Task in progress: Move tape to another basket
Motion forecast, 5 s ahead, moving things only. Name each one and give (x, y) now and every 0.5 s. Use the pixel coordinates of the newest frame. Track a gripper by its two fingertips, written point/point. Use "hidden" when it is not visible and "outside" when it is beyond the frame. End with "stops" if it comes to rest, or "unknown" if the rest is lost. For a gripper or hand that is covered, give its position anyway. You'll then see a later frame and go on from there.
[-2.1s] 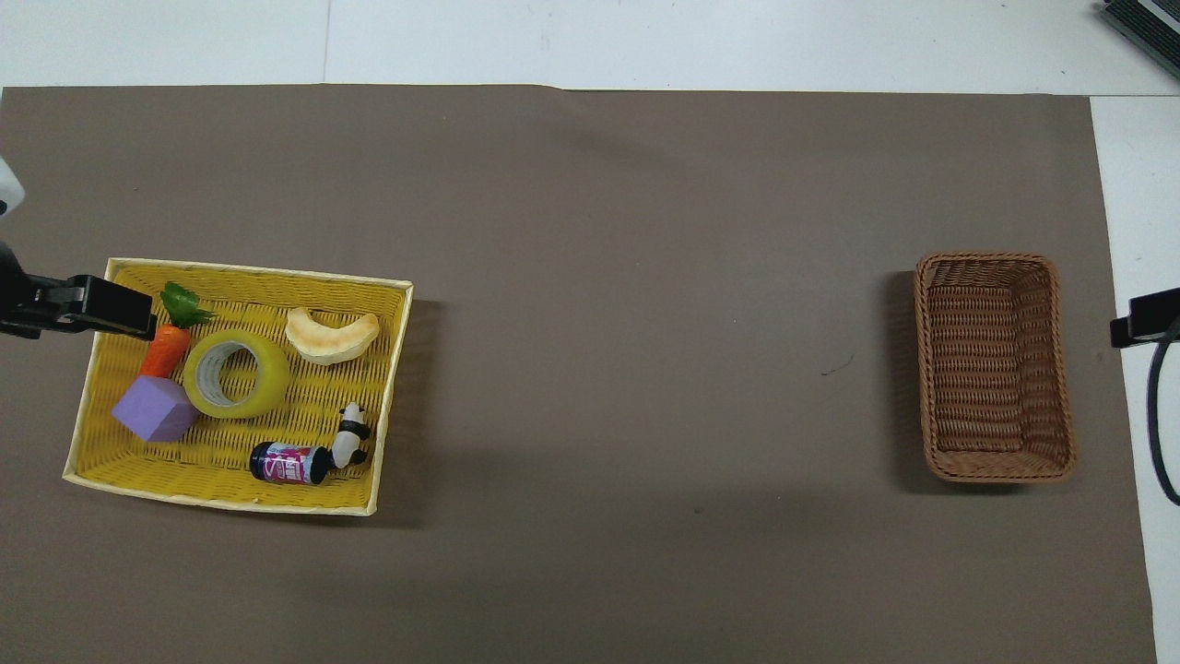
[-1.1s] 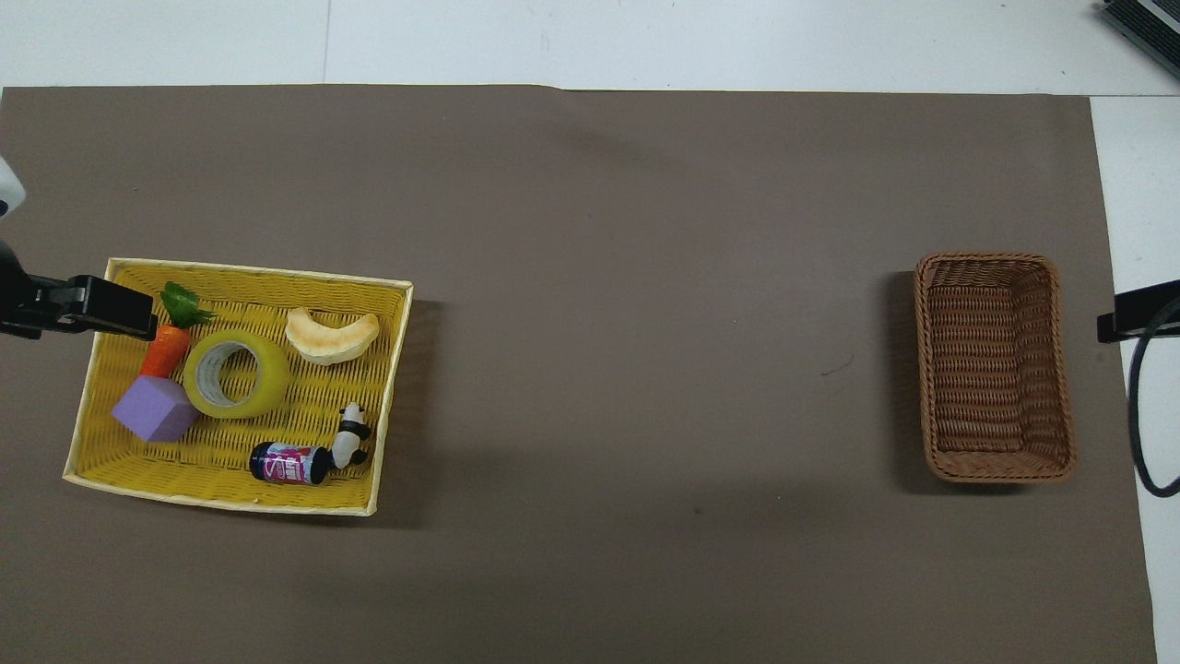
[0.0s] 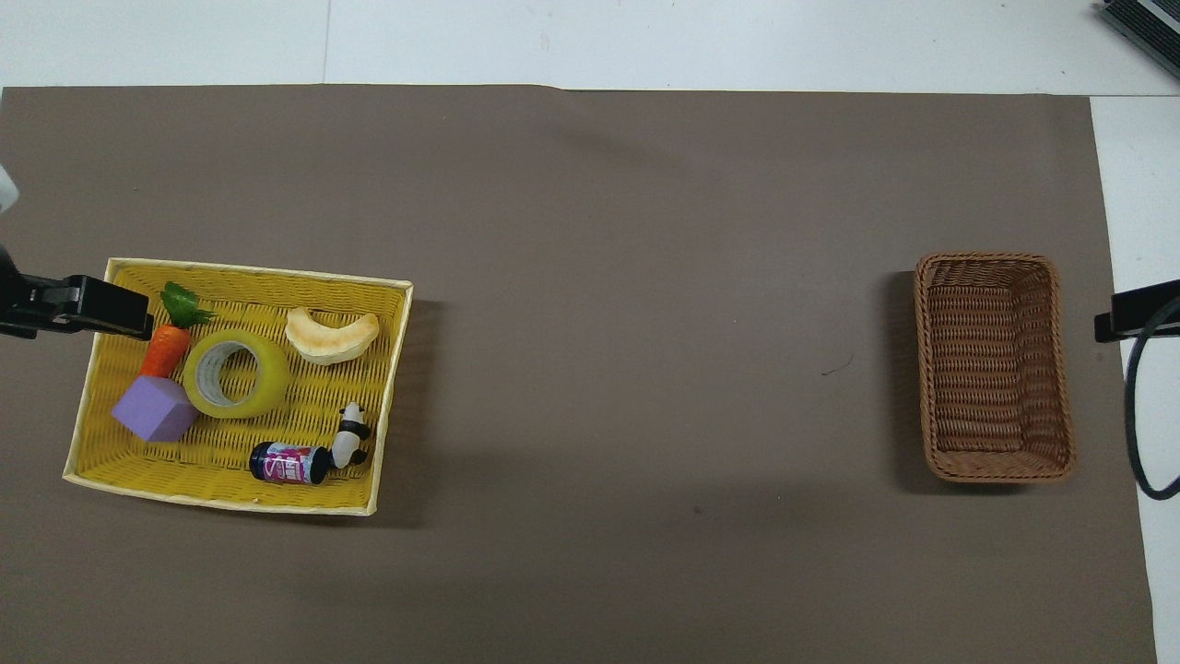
yellow tape roll: (236, 374) (236, 374) (236, 374) (236, 374) (236, 374) (236, 374) (241, 371) (233, 362) (210, 351) (270, 353) (443, 371)
robot's left gripper: (140, 327)/(31, 325) (135, 331)/(28, 322) (103, 348)/(10, 322) (147, 354)/(65, 335) (174, 365)/(99, 353) (212, 364)/(162, 356) (222, 365)/(195, 361) (212, 360)/(197, 358) (169, 348)/(152, 346) (282, 353)/(265, 353) (432, 372)/(416, 371)
robot's right gripper: outside/(1107, 331) outside/(1107, 331) outside/(1107, 331) outside/(1107, 331) outside/(1107, 331) outside/(1107, 331) outside/(1107, 331) outside/(1107, 331) outside/(1107, 331) (1071, 318)/(972, 316) (877, 334)/(794, 317)

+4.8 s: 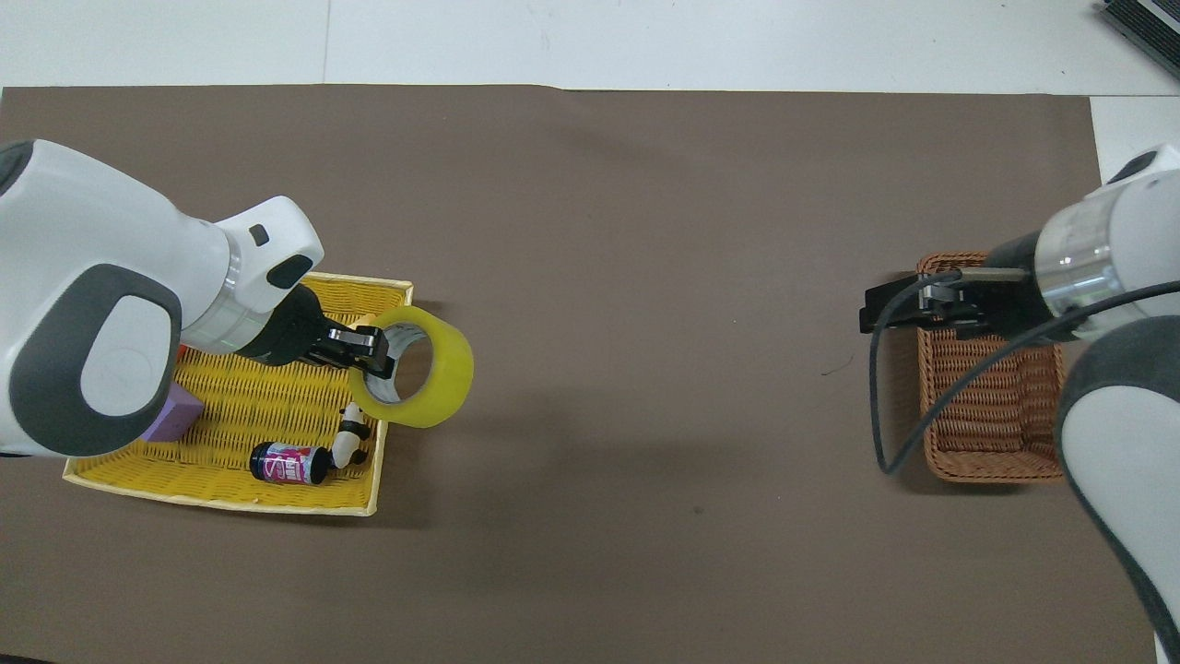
yellow tape roll: (411, 367) (506, 380) (656, 393) (660, 377) (664, 372) (668, 370) (817, 332) (958, 341) (994, 338) stops
robot's left gripper: (385, 366)/(369, 365) (514, 384)/(499, 384) (623, 394)/(608, 396) (634, 374)/(618, 377) (640, 376)/(625, 380) (648, 350)/(596, 365) (486, 342)/(421, 357) (265, 330)/(189, 338) (165, 327)/(69, 320) (121, 322)/(18, 317) (121, 322)/(18, 317)
robot's right gripper: (941, 331)/(853, 323) (793, 335)/(726, 300) (716, 360)/(653, 326) (717, 392)/(657, 362) (698, 389)/(661, 370) (711, 376)/(688, 362) (833, 348)/(833, 348) (1008, 362)/(1008, 362) (1021, 352)/(1021, 352) (1002, 350)/(1002, 350) (997, 354)/(991, 351)

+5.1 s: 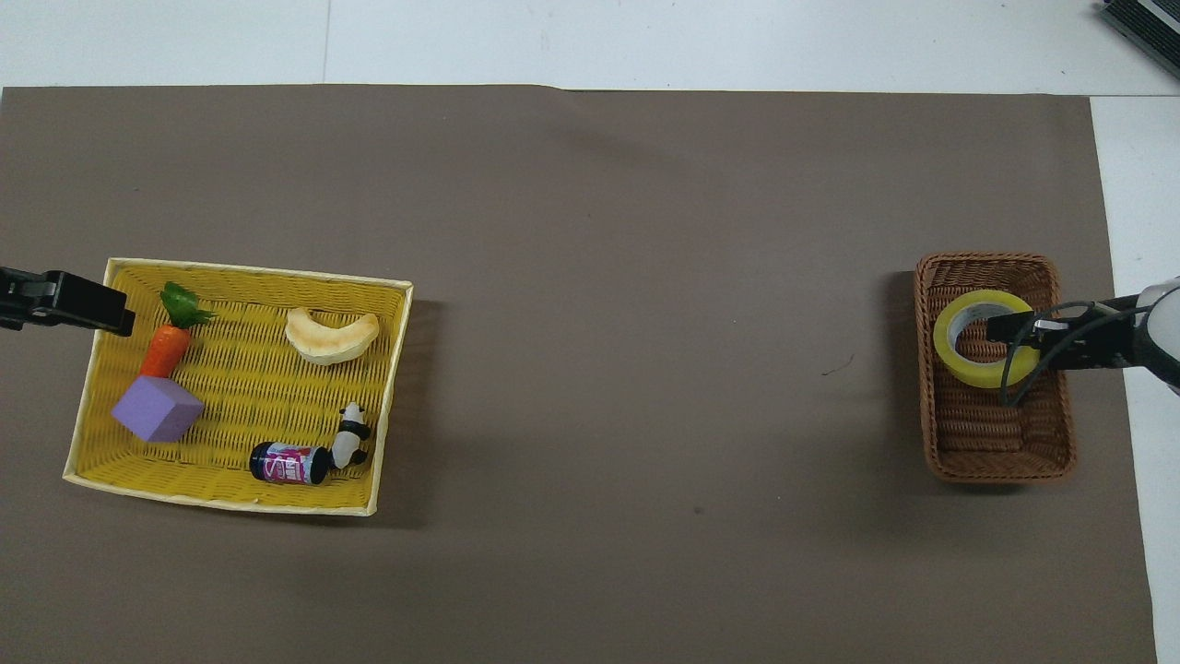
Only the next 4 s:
robot's right gripper: (1002, 356)/(986, 349) (1030, 353)/(980, 332) (1067, 277)/(1005, 260) (1092, 247)/(1011, 233) outside/(1103, 302) outside/(1117, 324) outside/(1109, 330) outside/(1128, 336) outside/(1120, 329)

